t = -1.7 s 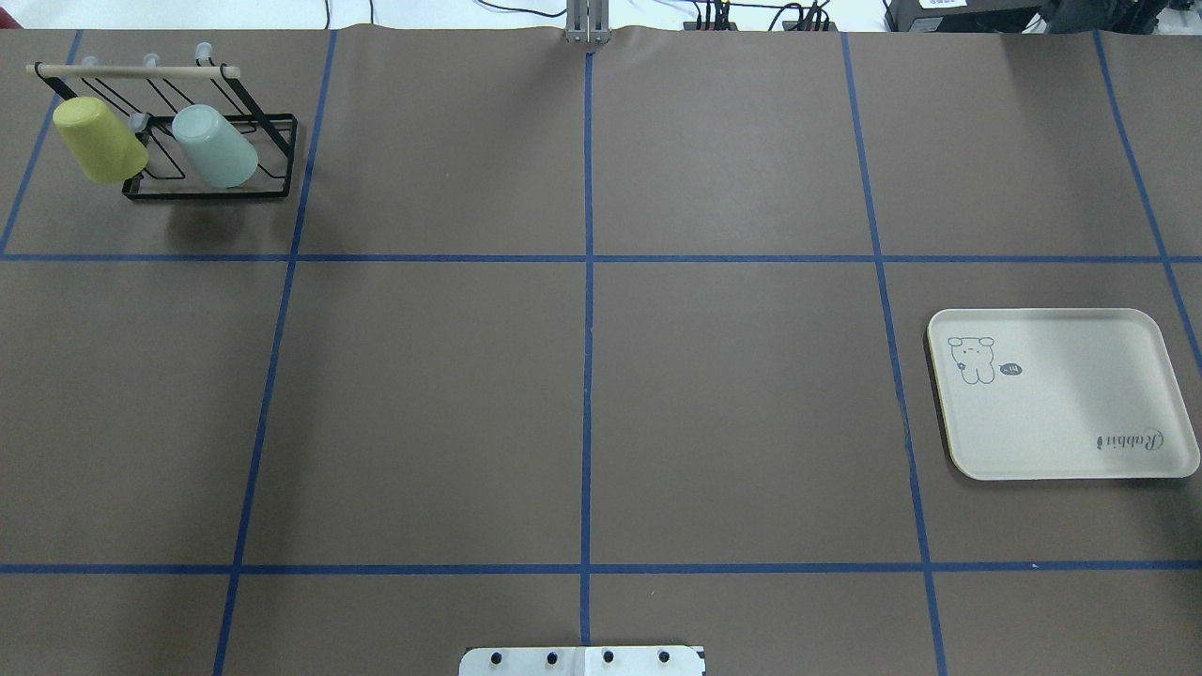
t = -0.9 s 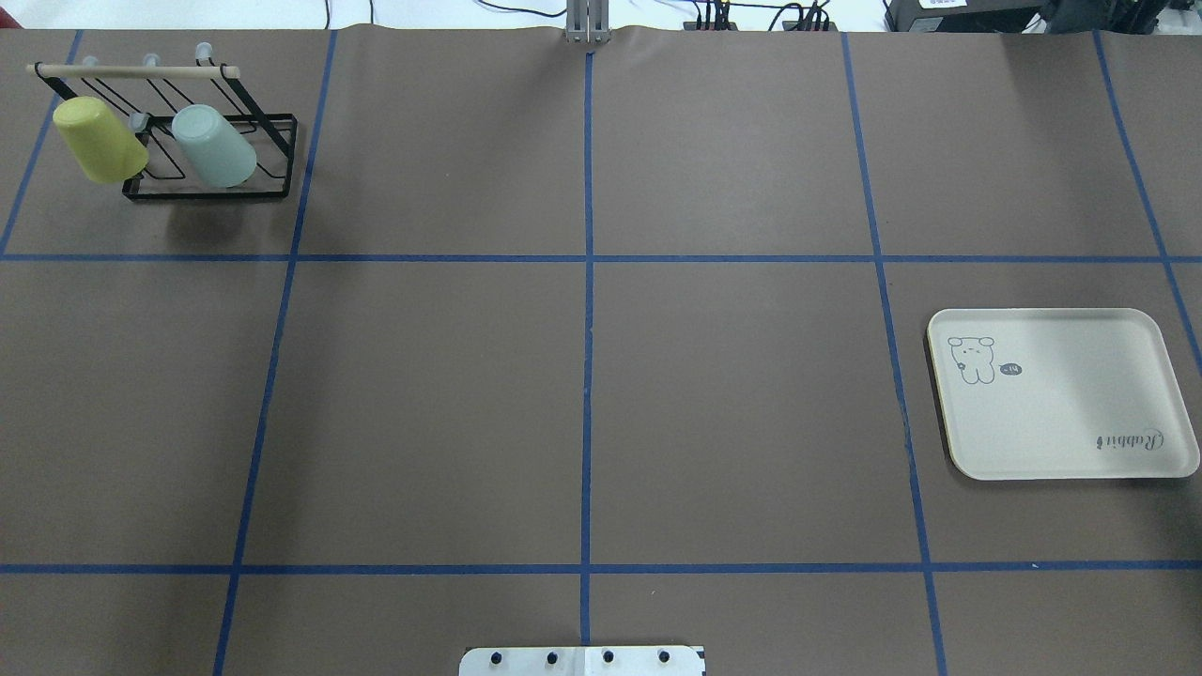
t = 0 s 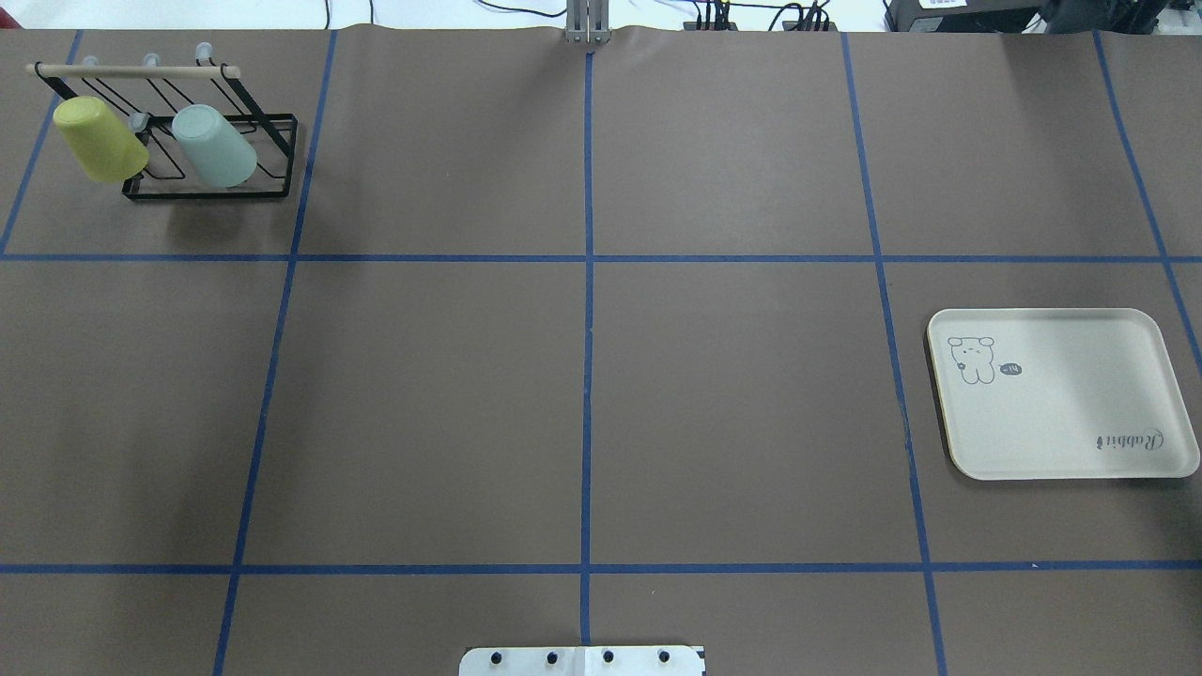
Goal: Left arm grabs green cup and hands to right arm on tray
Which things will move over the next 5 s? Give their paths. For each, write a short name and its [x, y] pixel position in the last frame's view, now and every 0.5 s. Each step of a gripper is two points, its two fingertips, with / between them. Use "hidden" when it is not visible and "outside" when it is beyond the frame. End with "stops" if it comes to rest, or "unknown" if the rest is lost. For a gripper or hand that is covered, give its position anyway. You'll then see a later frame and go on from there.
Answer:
robot's left gripper: outside outside outside [20, 114]/[87, 128] [122, 121]/[192, 126] [145, 119]/[217, 123] [162, 122]/[234, 128] [170, 128]/[239, 136] [171, 133]/[234, 140] [173, 134]/[231, 141] [176, 129]/[226, 135]

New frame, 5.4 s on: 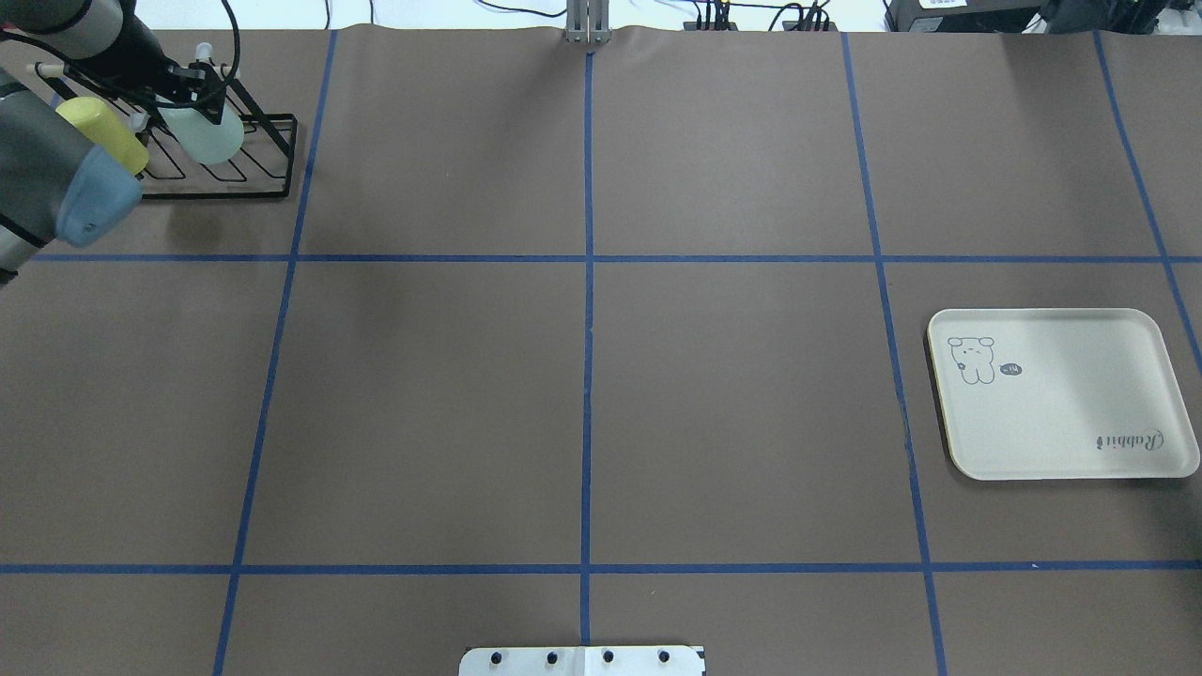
pale green cup: [201, 124] [155, 97] [156, 91] [200, 90] [277, 98] [354, 142] [432, 217] [509, 291] [548, 266] [559, 236] [564, 240]
robot's left gripper: [159, 109]/[211, 115] [101, 72]/[162, 82] [98, 64]/[161, 73] [134, 66]/[193, 62] [219, 90]/[268, 66] [304, 135]/[342, 94] [401, 238]/[437, 200] [466, 305]/[498, 260] [507, 284]/[527, 217] [517, 261]/[532, 189] [523, 265]/[538, 190]
robot's right gripper: outside outside outside [1180, 225]/outside [1055, 199]/[1113, 208] [1009, 190]/[1051, 202] [984, 172]/[1009, 195] [917, 173]/[922, 209] [839, 207]/[817, 258] [806, 193]/[758, 268] [763, 214]/[711, 297]

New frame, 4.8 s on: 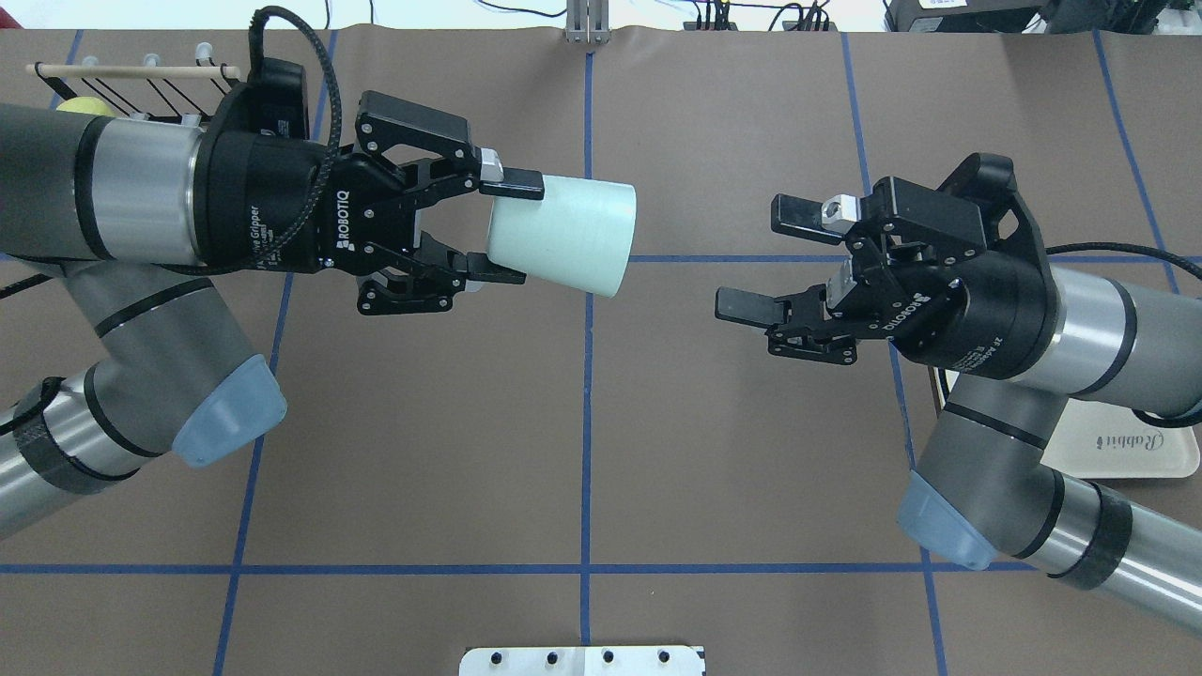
pale green cup: [562, 235] [568, 250] [587, 280] [607, 297] [611, 299] [616, 301] [620, 302] [620, 300] [622, 296] [634, 284] [680, 247]
robot's left gripper: [520, 262]/[535, 187] [525, 278]/[543, 203] [544, 307]/[565, 235] [560, 321]/[583, 250] [570, 325]/[594, 253] [571, 325]/[595, 253] [572, 325]/[595, 253] [572, 325]/[596, 253] [575, 325]/[599, 252] [566, 320]/[600, 213] [530, 315]/[571, 226]
robot's right gripper: [772, 212]/[720, 294] [753, 205]/[702, 290] [727, 179]/[680, 269] [717, 177]/[671, 268] [687, 175]/[649, 268] [666, 178]/[634, 268] [648, 193]/[626, 260] [640, 206]/[624, 253] [634, 229]/[627, 252] [637, 252]/[636, 256] [678, 230]/[677, 234]

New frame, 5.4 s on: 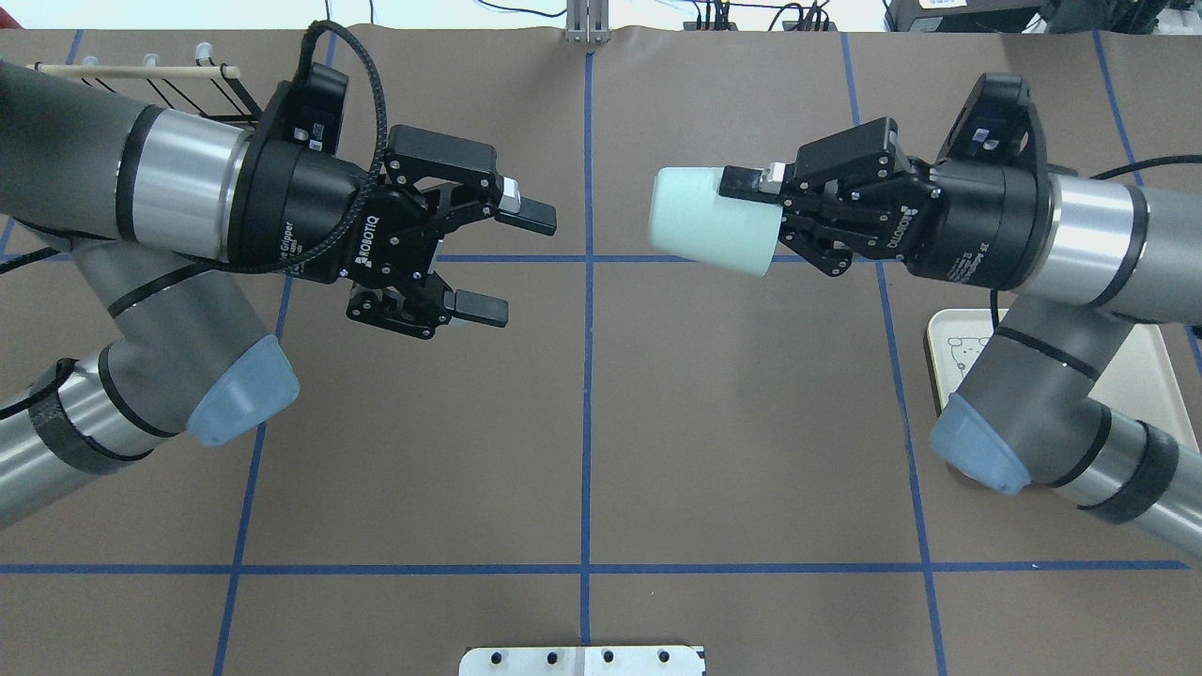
pale green cup: [716, 220] [783, 200] [863, 190] [940, 211] [1016, 254] [1054, 283] [1093, 312] [1108, 332] [1103, 348] [1078, 364] [1071, 368]
robot's left gripper: [507, 306]/[549, 221] [481, 282]/[528, 214] [423, 242]/[479, 193] [360, 221]/[423, 196] [277, 209]/[353, 210] [149, 224]/[229, 256] outside/[37, 249] outside outside stops
robot's right gripper: [718, 185]/[717, 189] [769, 172]/[771, 175] [843, 157]/[845, 159] [902, 193]/[905, 194] [985, 250]/[989, 250] [1027, 285]/[1031, 284] [1064, 323]/[1068, 322] [1076, 342]/[1079, 342] [1071, 356]/[1074, 355] [1045, 371]/[1050, 370] [1019, 379]/[1063, 368]

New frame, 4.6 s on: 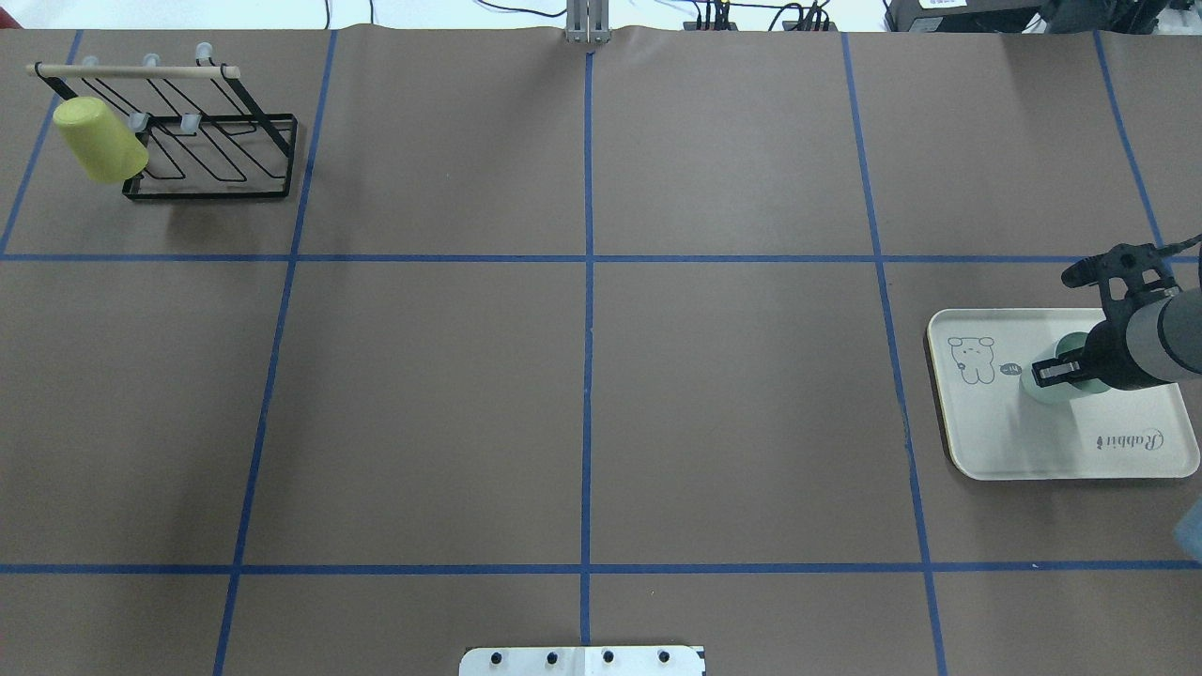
robot's right gripper: [1040, 375]/[1048, 373] [1015, 378]/[1072, 365] [1060, 354]/[1135, 341] [1178, 316]/outside outside outside stops

